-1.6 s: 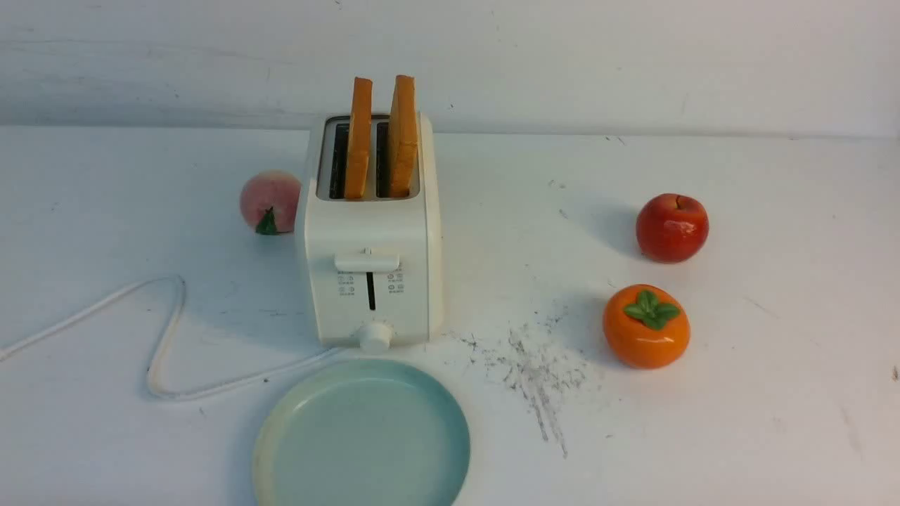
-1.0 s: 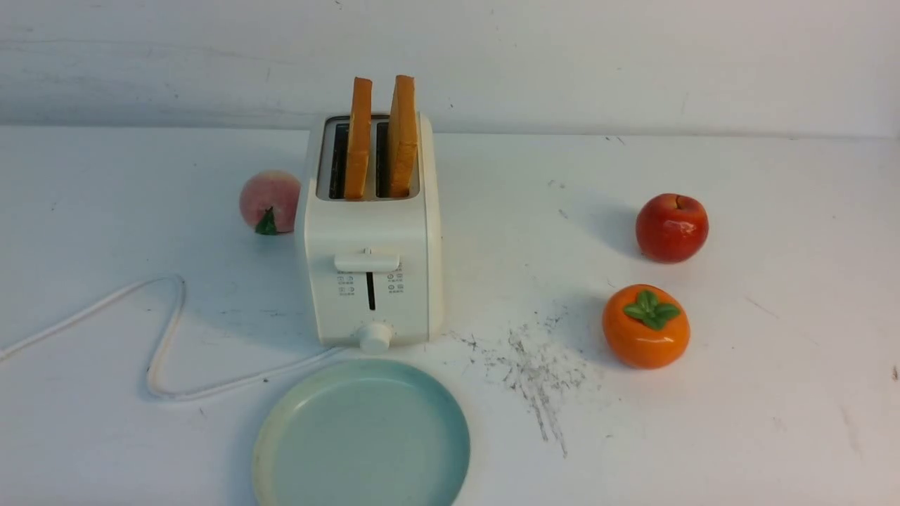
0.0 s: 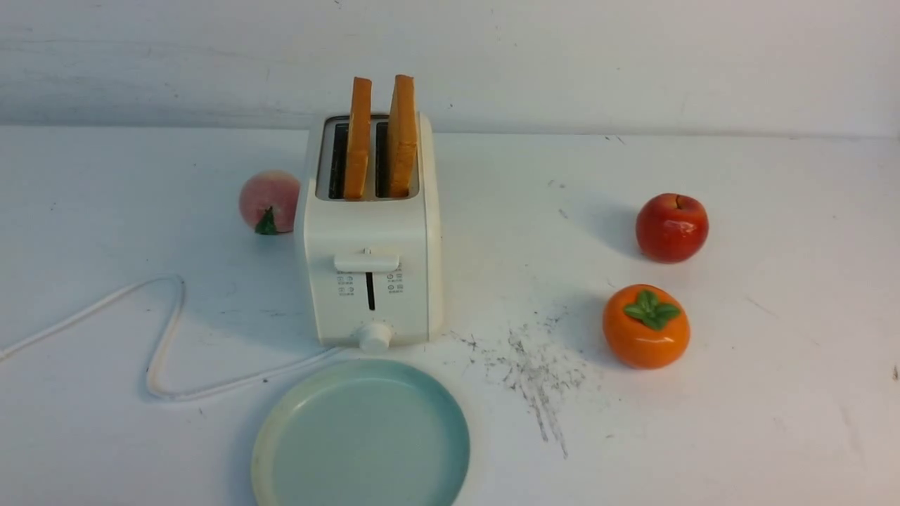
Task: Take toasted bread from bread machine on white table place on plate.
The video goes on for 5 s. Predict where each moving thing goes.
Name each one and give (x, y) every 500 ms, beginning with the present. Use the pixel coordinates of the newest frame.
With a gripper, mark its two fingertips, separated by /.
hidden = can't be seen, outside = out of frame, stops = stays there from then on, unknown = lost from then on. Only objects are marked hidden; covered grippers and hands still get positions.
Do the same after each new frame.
toasted bread slice: (359, 145) (359, 145) (359, 145) (359, 145) (326, 108) (271, 48) (268, 166) (325, 375) (354, 423) (362, 432) (359, 440)
robot's left gripper: outside outside (50, 294)/(50, 294) (295, 181)/(296, 181) (335, 116)/(400, 123) (311, 93)/(321, 94) (178, 56)/(192, 54) (289, 395)/(298, 392) (323, 429)/(331, 425) (315, 438)/(345, 428) (295, 399)/(338, 399)
robot's right gripper: outside outside (839, 459)/(863, 458) (864, 445)/(864, 445) outside outside (813, 477)/(815, 477) (801, 474)/(804, 474) (799, 473)/(803, 474) (798, 476)/(802, 476) (815, 376)/(820, 375)

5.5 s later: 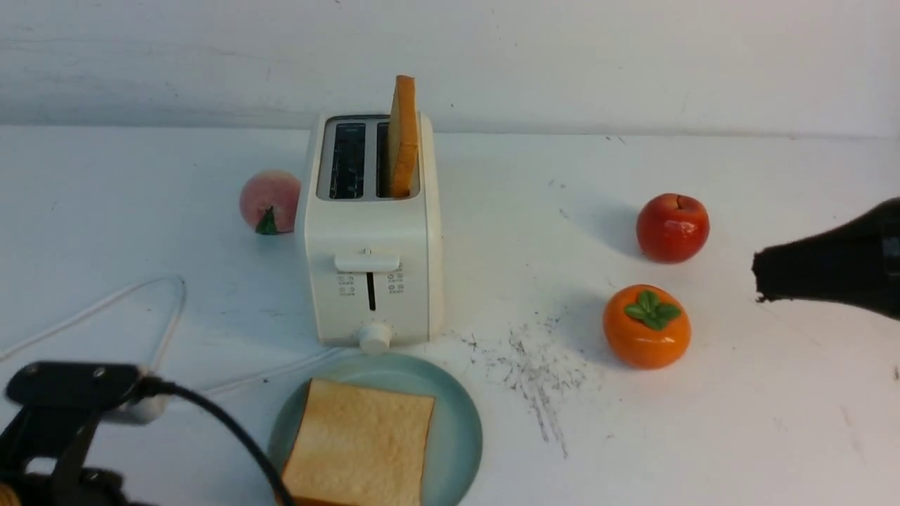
toasted bread slice: (357, 447) (357, 447) (357, 447) (357, 447) (357, 447) (357, 447) (354, 450) (347, 457) stops
toasted bread slice: (402, 142) (402, 142) (405, 99) (407, 46) (386, 146) (348, 376) (350, 426) (360, 427) stops
robot's right gripper: (758, 271)/(762, 271) (589, 203)/(591, 203) (402, 125)/(452, 127) (403, 116)/(413, 116) (453, 36)/(463, 32) (381, 357)/(387, 353) (376, 388)/(389, 383) (439, 346)/(474, 319) (754, 97)/(754, 97) outside outside

